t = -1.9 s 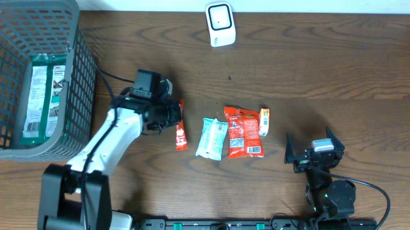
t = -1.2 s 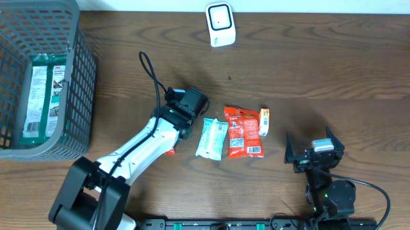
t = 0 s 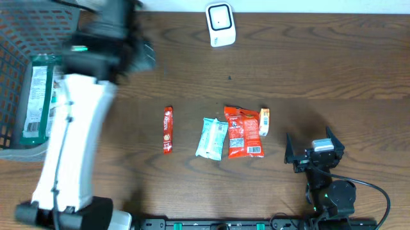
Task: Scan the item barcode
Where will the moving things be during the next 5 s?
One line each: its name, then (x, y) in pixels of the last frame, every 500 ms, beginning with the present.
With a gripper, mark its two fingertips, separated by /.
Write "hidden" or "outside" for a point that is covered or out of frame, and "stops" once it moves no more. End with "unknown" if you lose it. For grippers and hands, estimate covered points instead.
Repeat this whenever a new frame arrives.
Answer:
green 3M gloves package: (45, 99) (45, 99) (45, 99) (45, 99) (42, 99) (37, 97) (26, 86) (34, 83) (110, 105) (143, 115) (138, 121)
robot's left gripper: (104, 55)/(135, 48) outside/(27, 53) (39, 95)/(68, 85) (50, 105)/(76, 96) (60, 101)/(63, 100) (38, 82)/(39, 82) (5, 61)/(6, 61) (27, 43)/(28, 42) (140, 89)/(141, 89) (147, 109)/(148, 109) (149, 125)/(150, 125)

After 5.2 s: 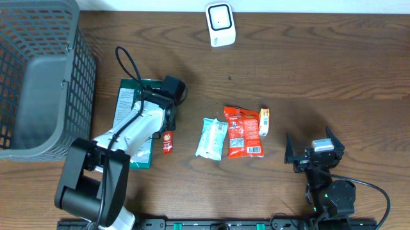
red Nescafe stick sachet: (168, 130) (176, 130) (189, 128) stops
green 3M gloves package: (136, 123) (136, 123) (136, 123) (136, 123) (137, 123) (153, 123) (161, 123) (161, 123) (161, 123) (160, 126) (161, 128)
robot's left gripper: (152, 125)/(153, 125) (166, 129)/(167, 129) (176, 131)/(179, 131) (135, 116)/(156, 116) (141, 127)/(155, 128) (162, 127)/(168, 127) (171, 126)/(179, 125) (145, 109)/(160, 107) (128, 126)/(142, 123) (132, 140)/(143, 138) (131, 144)/(146, 141)

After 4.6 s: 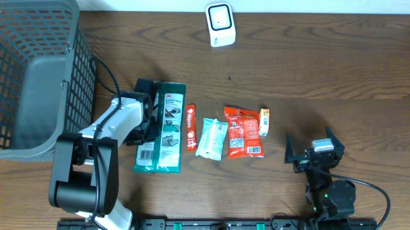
robot's left gripper: (133, 142)/(144, 141) (130, 139)/(147, 135) (124, 126)/(150, 120) stops
robot's right gripper: (288, 134)/(324, 128) (288, 134)/(324, 128) (288, 134)/(324, 128) (288, 134)/(324, 128) (288, 134)/(324, 128) (288, 134)/(324, 128) (288, 134)/(323, 128) (304, 128)/(345, 122) (299, 92)/(337, 85) (236, 87)/(246, 86) (185, 111)/(198, 107)

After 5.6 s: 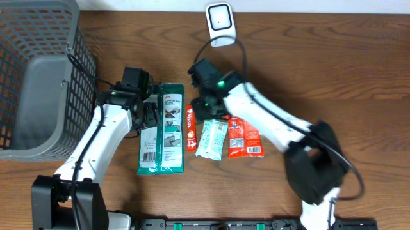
small orange and white packet: hidden (264, 121) (264, 121) (265, 122) (281, 121) (278, 116) (271, 114) stops
robot's right gripper: (198, 115)/(213, 111) (257, 109)/(276, 108) (258, 118)/(275, 119) (264, 122)/(269, 122) (281, 120)/(287, 120) (279, 110)/(286, 111) (268, 111)/(279, 113) (282, 102)/(291, 106) (274, 111)/(280, 113) (273, 111)/(278, 114) (274, 115)/(275, 115)

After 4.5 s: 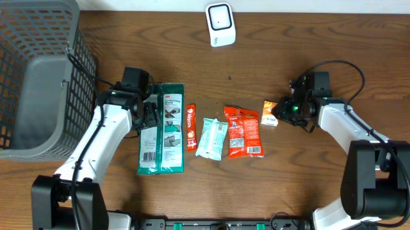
robot's right gripper: (273, 111)/(278, 114) (274, 115)/(275, 115) (291, 113)/(291, 113) (287, 118)/(287, 118) (276, 119)/(280, 119) (268, 121)/(282, 118) (250, 94)/(275, 90) (267, 102)/(294, 103) (260, 107)/(287, 107) (262, 109)/(286, 109) (267, 115)/(283, 114)

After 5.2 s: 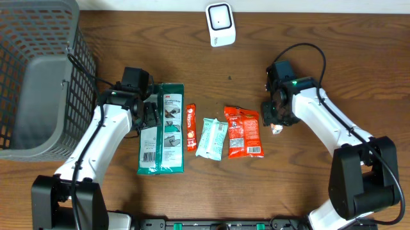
small orange and white packet: (275, 120) (275, 120) (275, 120) (275, 120) (279, 94) (282, 67) (286, 41) hidden hidden hidden hidden
robot's right gripper: (266, 120)/(282, 118) (266, 119)/(279, 117) (271, 119)/(277, 119) (270, 121)/(281, 120) (276, 123)/(277, 123) (283, 89)/(285, 89) (285, 41)/(287, 41) (241, 19)/(243, 19) (224, 23)/(226, 23) (223, 18)/(225, 17) (226, 22)/(228, 22)

